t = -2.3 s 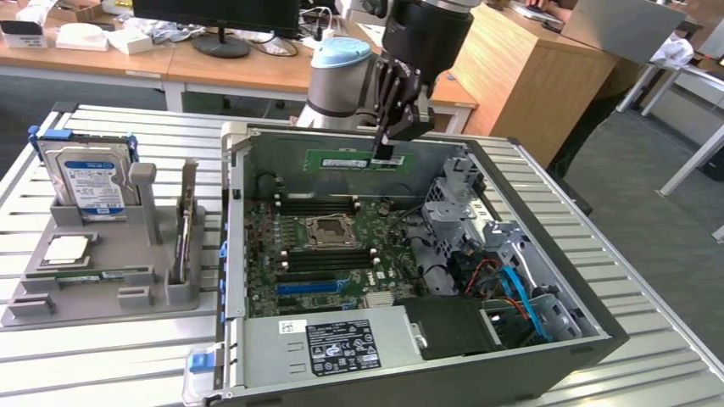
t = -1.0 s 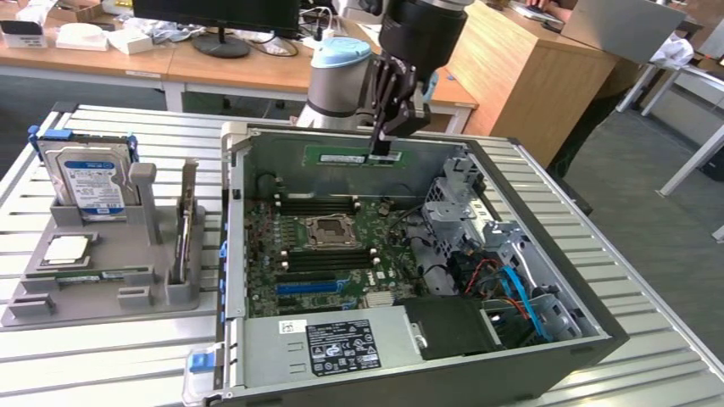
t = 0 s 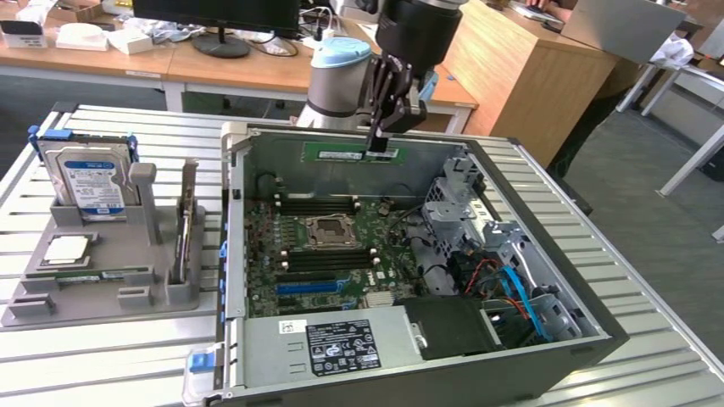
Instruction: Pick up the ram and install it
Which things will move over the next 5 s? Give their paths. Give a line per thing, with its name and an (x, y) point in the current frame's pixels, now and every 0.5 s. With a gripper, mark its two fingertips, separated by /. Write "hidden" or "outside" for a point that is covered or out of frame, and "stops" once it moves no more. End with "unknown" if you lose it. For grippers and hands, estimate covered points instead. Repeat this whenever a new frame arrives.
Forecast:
green RAM stick: (353, 154) (353, 154) (352, 155) (351, 159) (350, 163) (349, 168) (348, 173) (347, 177) (346, 182) (345, 186) (344, 190)
black robot gripper: (377, 153)/(377, 148) (377, 153)/(377, 148) (376, 154)/(376, 150) (374, 158)/(374, 153) (373, 162)/(373, 158) (372, 167)/(372, 162) (370, 171)/(370, 167) (369, 176)/(369, 171) (367, 181)/(367, 176) (366, 185)/(366, 181) (364, 189)/(364, 184)

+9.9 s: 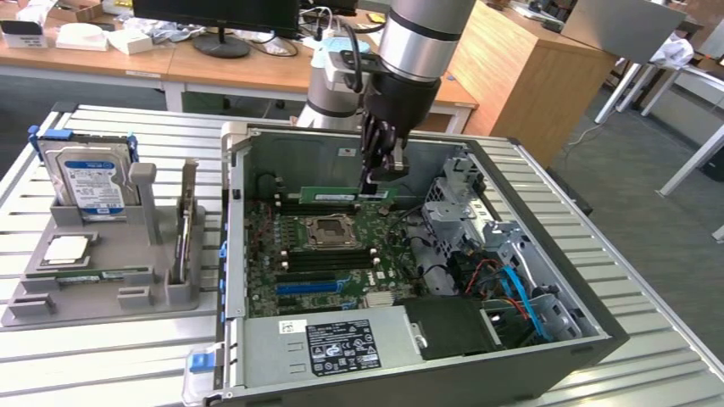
green RAM stick: (347, 196) (346, 200) (345, 203) (343, 207) (342, 211) (340, 214) (340, 217) stops
black robot gripper: (368, 194)/(368, 190) (365, 199)/(365, 194) (364, 202)/(364, 198) (362, 206)/(362, 202) (361, 210)/(361, 206) (359, 214)/(359, 210) stops

